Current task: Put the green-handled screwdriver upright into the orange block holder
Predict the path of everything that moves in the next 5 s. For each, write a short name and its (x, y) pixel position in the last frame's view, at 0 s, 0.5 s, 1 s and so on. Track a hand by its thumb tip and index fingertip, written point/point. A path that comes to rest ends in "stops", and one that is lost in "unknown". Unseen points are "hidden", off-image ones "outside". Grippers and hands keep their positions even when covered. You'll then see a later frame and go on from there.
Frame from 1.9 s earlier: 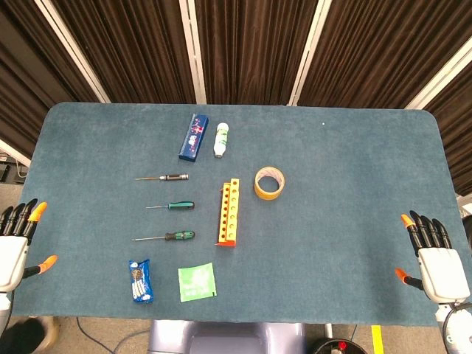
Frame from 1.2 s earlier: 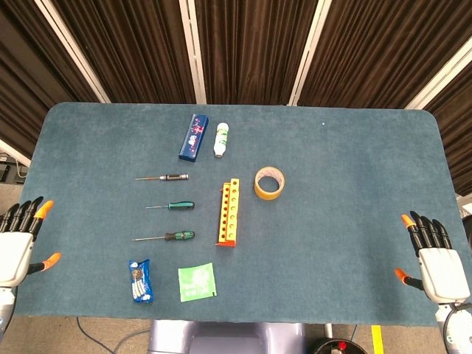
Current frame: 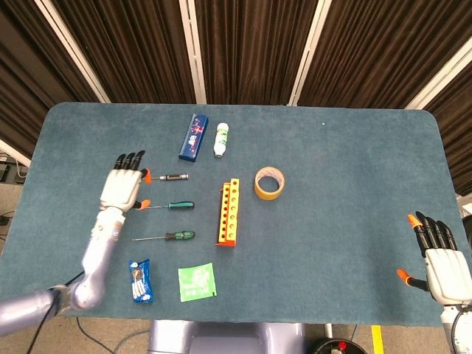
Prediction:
teal and black screwdriver: (176, 206) (176, 206) (176, 206) (176, 206) (182, 204) (204, 192) (221, 177) (239, 185) (239, 190) stops
left robot hand: (149, 201)/(149, 182) (166, 207)/(166, 187) (180, 211)/(181, 195) (186, 210)/(187, 199) (194, 209)/(194, 198) (215, 194)/(215, 184) (226, 180)/(226, 166) (243, 189)/(243, 175) (243, 193)/(243, 180) (238, 194)/(238, 181) (242, 196)/(242, 182)

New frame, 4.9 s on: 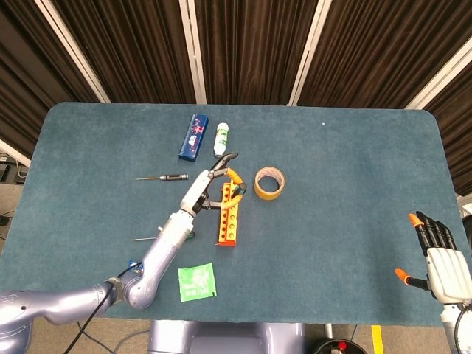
teal and black screwdriver: (237, 192) (241, 190) (242, 191) (241, 193) (239, 198) (238, 204) (236, 205) (234, 206) (233, 206) stops
left robot hand: (241, 196)/(241, 183) (245, 194)/(245, 181) (245, 195)/(245, 182) (245, 197)/(245, 184) (243, 203)/(243, 190) (241, 209)/(243, 196) (238, 210)/(239, 197) (236, 212)/(237, 196) (234, 218)/(236, 191) (232, 217)/(234, 175) (214, 196)/(227, 169)

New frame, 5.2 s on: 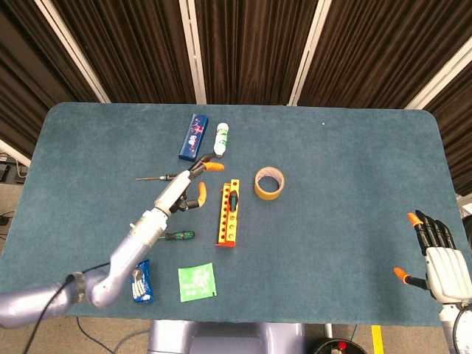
left robot hand: (202, 184)/(223, 167) (209, 185)/(237, 178) (214, 191)/(242, 186) (216, 195)/(245, 191) (218, 199)/(247, 196) (220, 203)/(249, 200) (221, 205)/(250, 203) (219, 205)/(250, 202) (213, 205)/(237, 192) (175, 220)/(186, 183) (131, 234)/(136, 182)

